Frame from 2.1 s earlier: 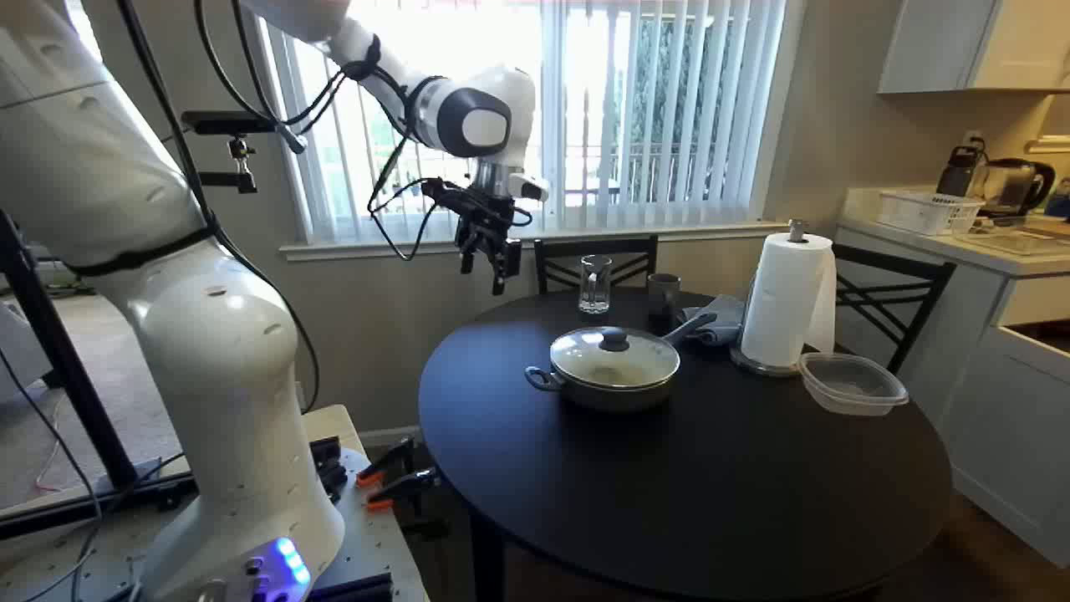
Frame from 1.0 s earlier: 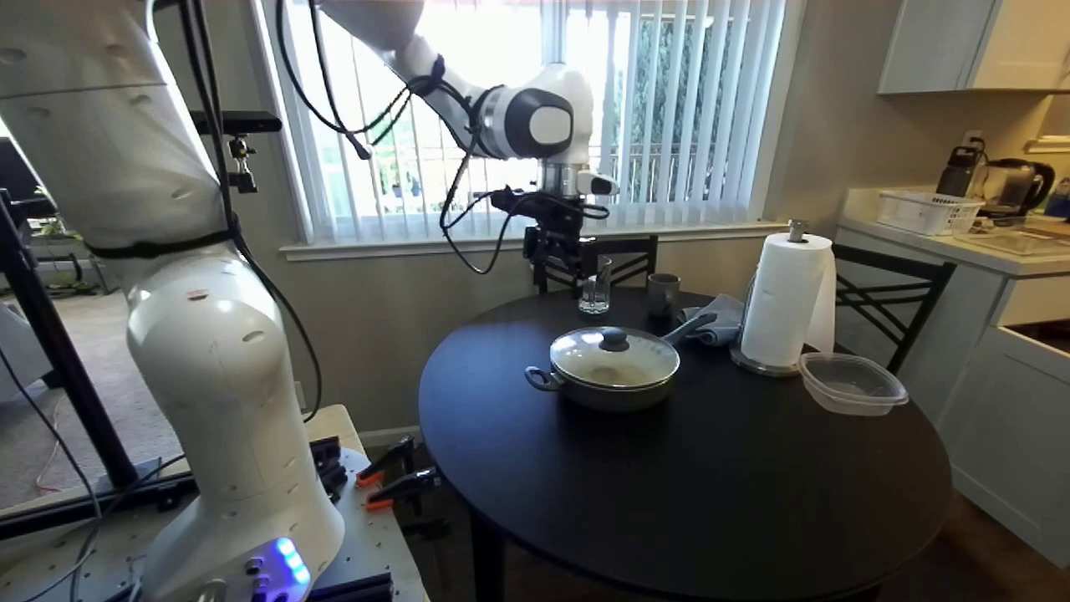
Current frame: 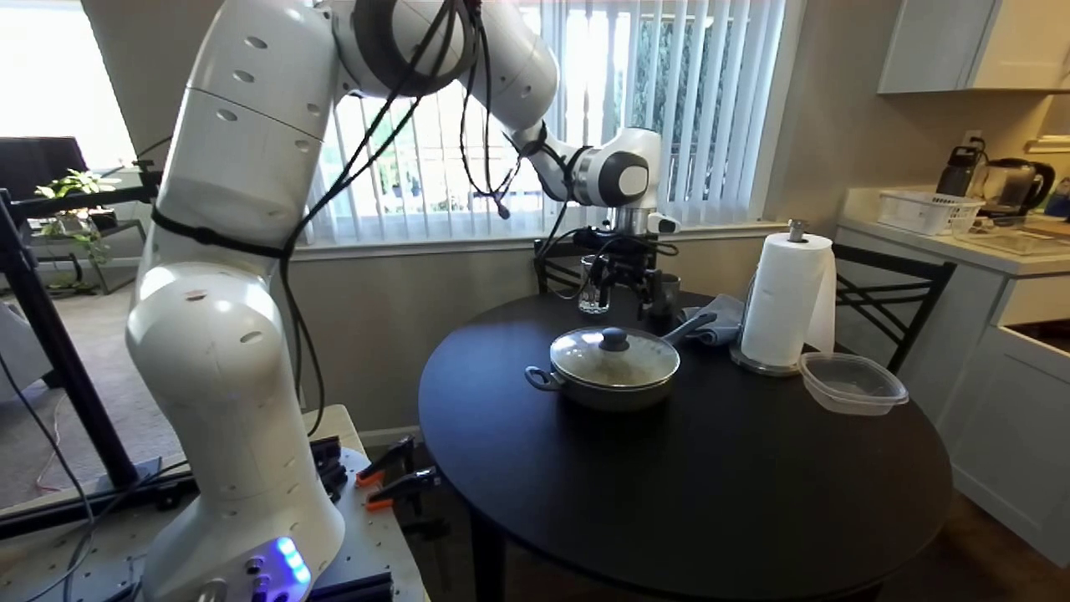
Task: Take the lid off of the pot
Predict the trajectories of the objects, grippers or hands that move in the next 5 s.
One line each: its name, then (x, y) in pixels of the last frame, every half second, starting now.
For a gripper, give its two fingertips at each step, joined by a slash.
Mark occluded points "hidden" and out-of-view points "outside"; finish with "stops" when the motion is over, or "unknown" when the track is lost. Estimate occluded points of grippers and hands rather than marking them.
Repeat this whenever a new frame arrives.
gripper: (640, 319)/(605, 308) (636, 329)/(603, 317) (630, 336)/(597, 323) (631, 342)/(598, 329) (631, 344)/(598, 330) (630, 348)/(598, 333) (628, 347)/(607, 337) (632, 347)/(605, 334) (634, 346)/(603, 331) (628, 348)/(609, 338) (628, 349)/(610, 339)

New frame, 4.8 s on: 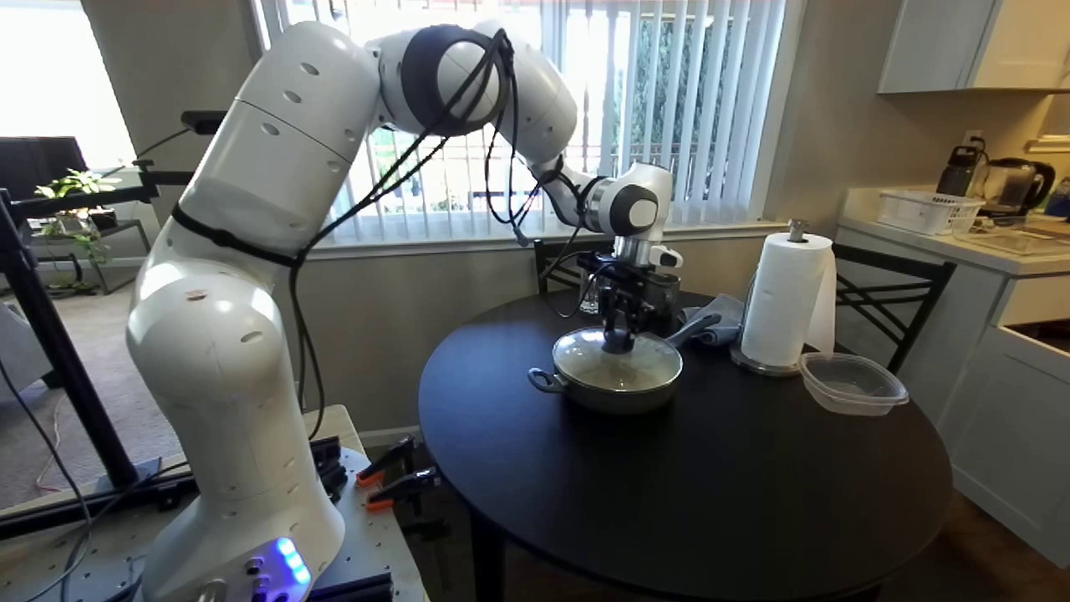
glass pot lid: (617, 360) (619, 352) (624, 343) (621, 380) (592, 404) (565, 440) (571, 473) (597, 487) (636, 482) (656, 478) (659, 478)
gripper: (628, 349)/(610, 339) (629, 340)/(612, 331) (634, 331)/(616, 322) (632, 370)/(620, 354) (598, 390)/(594, 371) (567, 427)/(573, 406) (568, 456)/(577, 435) (594, 479)/(604, 461) (635, 467)/(642, 451) (657, 457)/(663, 440) (654, 437)/(661, 413)

